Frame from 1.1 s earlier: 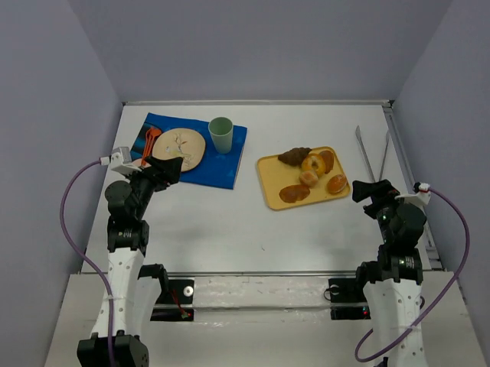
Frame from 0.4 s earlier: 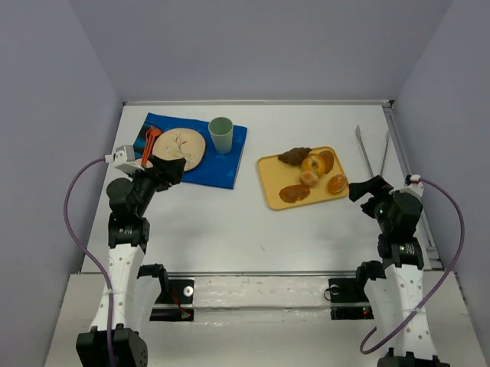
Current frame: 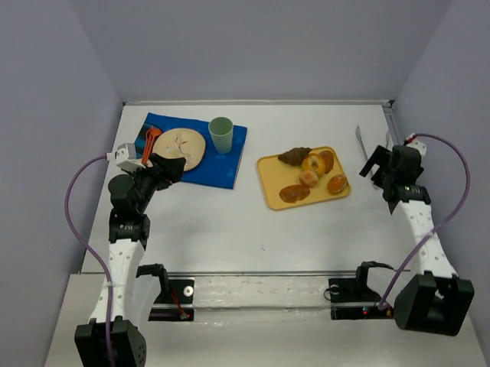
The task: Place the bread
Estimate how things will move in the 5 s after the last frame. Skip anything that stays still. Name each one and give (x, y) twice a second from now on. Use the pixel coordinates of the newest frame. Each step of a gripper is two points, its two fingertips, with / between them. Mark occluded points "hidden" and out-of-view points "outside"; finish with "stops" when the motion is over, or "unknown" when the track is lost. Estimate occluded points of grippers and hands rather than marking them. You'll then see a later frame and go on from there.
metal tongs: (374, 155) (374, 155) (374, 155) (372, 156) (368, 153) (340, 176) (332, 188) (329, 191) (330, 184) (299, 167) (218, 154)
small round bread roll: (309, 178) (309, 178) (309, 178) (309, 178) (309, 178) (309, 178) (309, 178) (308, 177) (307, 165) (269, 145) (188, 141)
robot's left gripper: (165, 164)/(184, 158) (165, 166)/(184, 159) (157, 167)/(177, 158) (152, 170)/(172, 159) stops
robot's right gripper: (368, 168)/(393, 182) (366, 166)/(391, 170) (362, 162)/(386, 165) (368, 162)/(372, 162) (369, 148)/(375, 150) (331, 181)/(340, 183) (325, 193)/(337, 196) (321, 196)/(334, 200) (323, 188)/(329, 189) (292, 174)/(297, 173) (217, 159)/(221, 157)

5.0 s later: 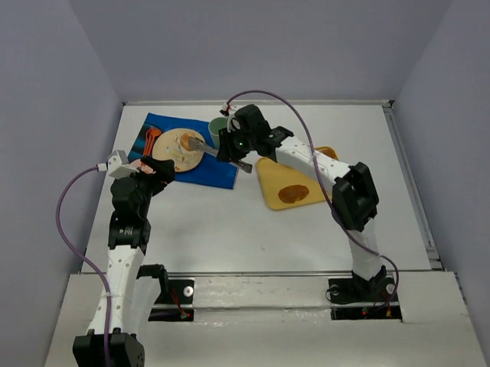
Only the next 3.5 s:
metal tongs: (218, 154) (210, 155) (207, 154) (254, 155) (337, 164) (374, 182) (376, 192) (376, 192)
small round bread roll: (188, 141) (178, 148) (169, 154) stops
robot's right gripper: (217, 159)/(221, 157) (205, 160)/(214, 157) (203, 162)/(213, 158) (231, 169)/(242, 164) (354, 165)/(368, 170) (366, 186)/(384, 193) (377, 164)/(402, 177) (380, 156)/(402, 173)

